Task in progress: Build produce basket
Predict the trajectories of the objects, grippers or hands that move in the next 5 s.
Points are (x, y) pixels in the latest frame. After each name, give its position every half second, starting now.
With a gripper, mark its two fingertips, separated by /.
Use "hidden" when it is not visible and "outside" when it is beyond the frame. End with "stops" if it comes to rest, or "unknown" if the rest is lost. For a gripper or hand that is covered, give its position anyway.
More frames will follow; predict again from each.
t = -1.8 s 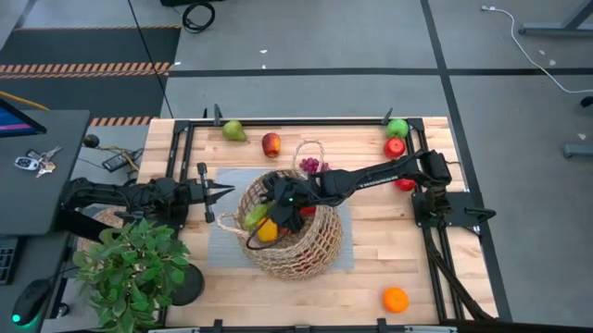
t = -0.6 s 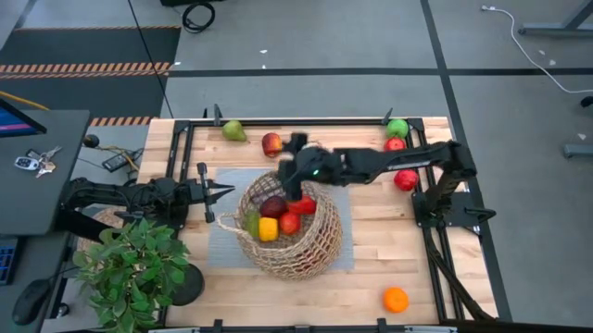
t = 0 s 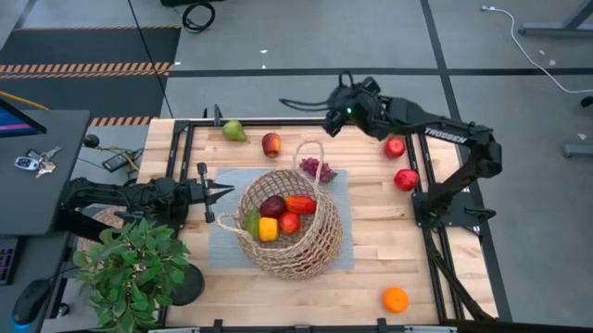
red pomegranate: (395, 147) (395, 147) (395, 147) (395, 147) (395, 148) (394, 149) (393, 150) (393, 151) (386, 150) (359, 142) (331, 134)
robot's right gripper: (329, 105)/(343, 91) (355, 110)/(369, 101) (371, 129)/(386, 122) (379, 145)/(396, 137) (383, 145)/(401, 139) (383, 148)/(401, 143) (382, 151)/(400, 146) (380, 153)/(400, 145) (380, 153)/(398, 146) (371, 153)/(388, 145) (334, 140)/(349, 130)

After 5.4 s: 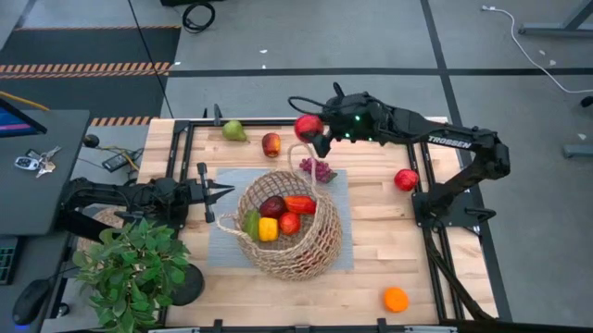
red pomegranate: (309, 128) (293, 148) (288, 196) (276, 215) (271, 211) (278, 202) (283, 212) (280, 201) (273, 200) (271, 203) (269, 205)
robot's right gripper: (301, 134)/(314, 118) (288, 158)/(296, 136) (290, 213)/(287, 184) (281, 233)/(269, 209) (275, 224)/(264, 208) (274, 217)/(277, 188) (283, 231)/(285, 202) (275, 210)/(281, 184) (267, 213)/(275, 189) (261, 217)/(269, 196) (263, 215)/(270, 195)

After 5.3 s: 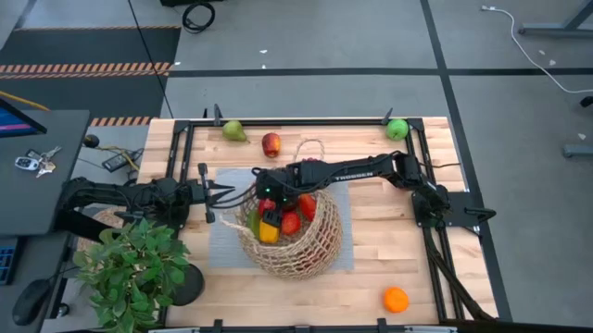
orange: (396, 300) (396, 300) (396, 300) hidden (396, 300) (396, 300) (396, 294) (390, 280) (375, 269) (355, 261) (334, 238)
robot's right gripper: (264, 216)/(271, 195) (267, 202)/(276, 178) (316, 241)/(322, 212) (363, 288)/(370, 260) (385, 302)/(396, 276) (397, 308)/(410, 285) (394, 300)/(407, 279) (389, 288)/(400, 271) (368, 278)/(377, 260) (349, 273)/(356, 249) (327, 250)/(334, 225)

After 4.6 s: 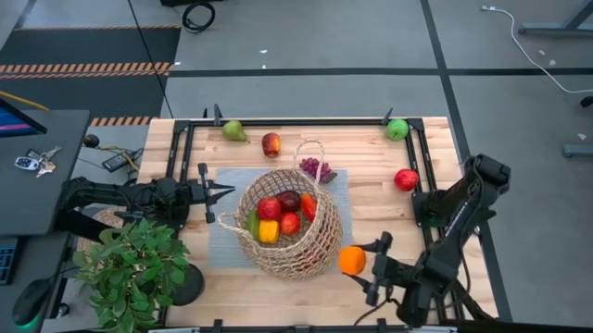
orange: (351, 260) (330, 232) (308, 207) (302, 190) (298, 187) (300, 182) (301, 179) (300, 183) (299, 180) (277, 187) (262, 195)
robot's right gripper: (344, 271)/(351, 246) (323, 247)/(329, 220) (301, 224)/(302, 196) (295, 193)/(295, 166) (293, 199)/(294, 171) (297, 188)/(295, 170) (292, 192)/(299, 166) (293, 193)/(291, 183) (295, 194)/(291, 180) (275, 198)/(274, 179) (251, 213)/(255, 190)

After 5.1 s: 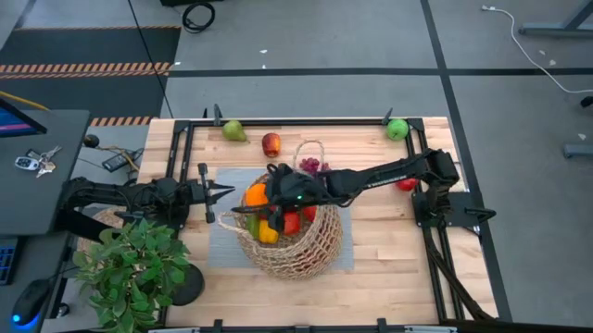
orange: (259, 197) (268, 214) (267, 218) stops
robot's right gripper: (254, 211)/(259, 188) (265, 225)/(268, 204) (266, 233)/(266, 211) (267, 233)/(269, 211) (263, 226)/(266, 203) (284, 193)/(293, 166) (337, 189)/(351, 167) (369, 179)/(387, 165) (393, 178)/(413, 167) (396, 185)/(414, 172) (398, 187)/(415, 174)

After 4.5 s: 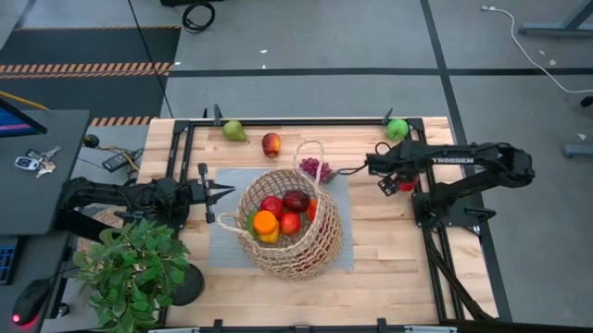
red pomegranate: (406, 179) (407, 179) (406, 177) (404, 178) hidden (353, 166) (353, 180) (345, 183) (336, 183) (326, 183) (330, 166)
robot's right gripper: (396, 185)/(414, 172) (398, 187)/(415, 174) (397, 181)/(413, 167) (395, 185)/(409, 171) (368, 180)/(382, 165) (354, 170)/(367, 151) (355, 199)/(358, 171) (343, 210)/(344, 183) (325, 203)/(326, 183) (324, 203)/(328, 178) (330, 177)/(337, 157)

